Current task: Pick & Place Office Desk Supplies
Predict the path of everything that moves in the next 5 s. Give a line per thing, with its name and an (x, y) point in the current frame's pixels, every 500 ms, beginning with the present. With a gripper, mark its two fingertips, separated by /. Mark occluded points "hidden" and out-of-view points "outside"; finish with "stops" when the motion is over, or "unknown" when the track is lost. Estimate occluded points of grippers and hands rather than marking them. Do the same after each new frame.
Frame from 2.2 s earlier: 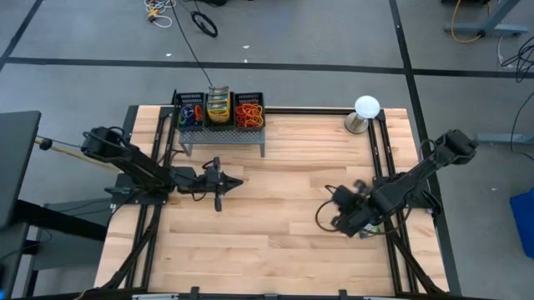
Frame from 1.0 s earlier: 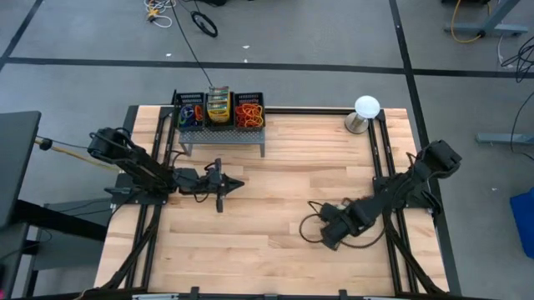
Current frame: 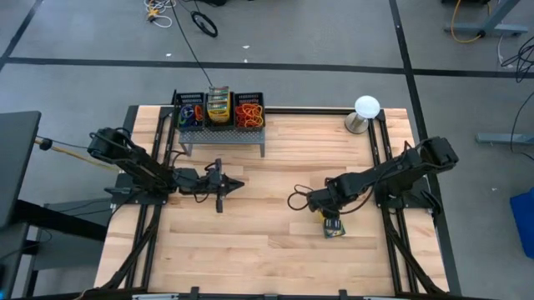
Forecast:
yellow and green battery pack: (331, 223) (331, 223) (328, 223) (320, 213) (311, 199) (301, 201) (299, 205) (299, 206) (300, 208) (299, 213) (300, 212)
robot's right gripper: (327, 213)/(327, 206) (326, 215)/(326, 208) (327, 217)/(326, 211) (318, 203)/(318, 203) (314, 194)/(314, 194) (299, 198)/(299, 198) (298, 208)/(298, 208) (298, 209)/(299, 207) (297, 212)/(298, 205) (295, 219)/(297, 210) (295, 218)/(299, 207)

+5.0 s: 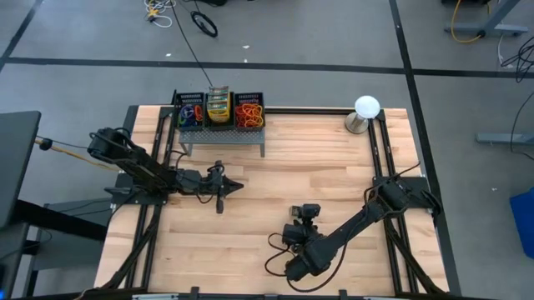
yellow and green battery pack: (300, 212) (304, 209) (306, 208) (306, 208) (301, 207) (279, 211) (243, 211) (239, 202) (238, 203) (239, 209) (237, 208)
robot's left gripper: (244, 186)/(244, 186) (244, 186)/(244, 187) (244, 187)/(244, 188) (244, 187)/(244, 188) (241, 181)/(241, 182) (228, 171)/(229, 172) (221, 165)/(221, 166) (224, 181)/(224, 186) (226, 187)/(226, 205) (233, 195)/(233, 214) (234, 194)/(235, 212)
robot's right gripper: (295, 218)/(299, 207) (298, 217)/(301, 205) (299, 231)/(301, 223) (304, 227)/(305, 217) (303, 217)/(303, 216) (282, 208)/(282, 208) (248, 203)/(248, 202) (244, 198)/(244, 198) (240, 196)/(240, 196) (239, 197)/(239, 197) (236, 196)/(236, 196)

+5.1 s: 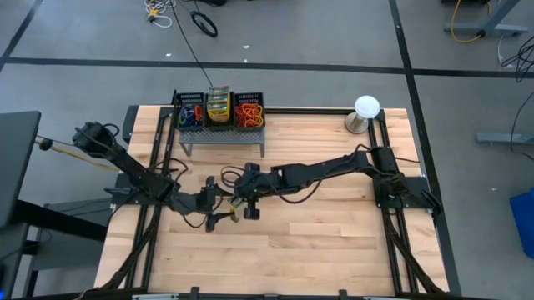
robot's left gripper: (235, 195)/(236, 212) (232, 198)/(233, 216) (231, 193)/(233, 210) (232, 201)/(233, 205) (236, 202)/(236, 207) (240, 205)/(239, 210) (239, 202)/(239, 207) (229, 194)/(231, 212) (240, 189)/(240, 207) (242, 196)/(242, 204) (230, 177)/(230, 180)
robot's right gripper: (236, 195)/(236, 195) (236, 194)/(236, 194) (235, 195)/(235, 195) (236, 199)/(236, 197) (259, 213)/(260, 202) (250, 217)/(250, 201) (245, 210)/(245, 200) (247, 207)/(247, 204) (247, 206)/(247, 203) (247, 206)/(247, 202) (259, 204)/(261, 192)

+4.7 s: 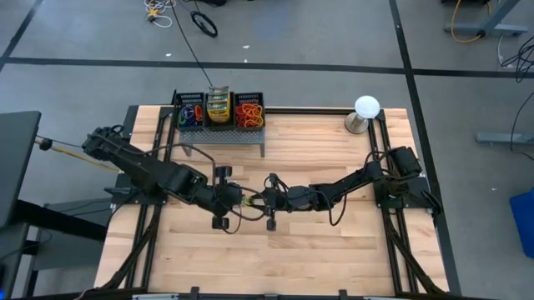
yellow and green battery pack: (239, 201) hidden hidden (219, 109) stops
robot's left gripper: (241, 198)/(241, 201) (223, 154)/(223, 157) (214, 112)/(215, 115) (220, 112)/(219, 115) (222, 113)/(221, 120) (222, 104)/(222, 116) (229, 131)/(229, 134) (244, 153)/(244, 154) (229, 158)/(229, 158) (215, 158)/(215, 158) (209, 147)/(209, 148)
robot's right gripper: (247, 205)/(248, 199) (266, 202)/(267, 196) (269, 203)/(269, 202) (269, 203)/(269, 203) (269, 204)/(269, 204) (269, 205)/(269, 204) (274, 197)/(274, 197) (296, 184)/(296, 184) (318, 169)/(318, 169) (325, 167)/(325, 167) (329, 161)/(329, 161)

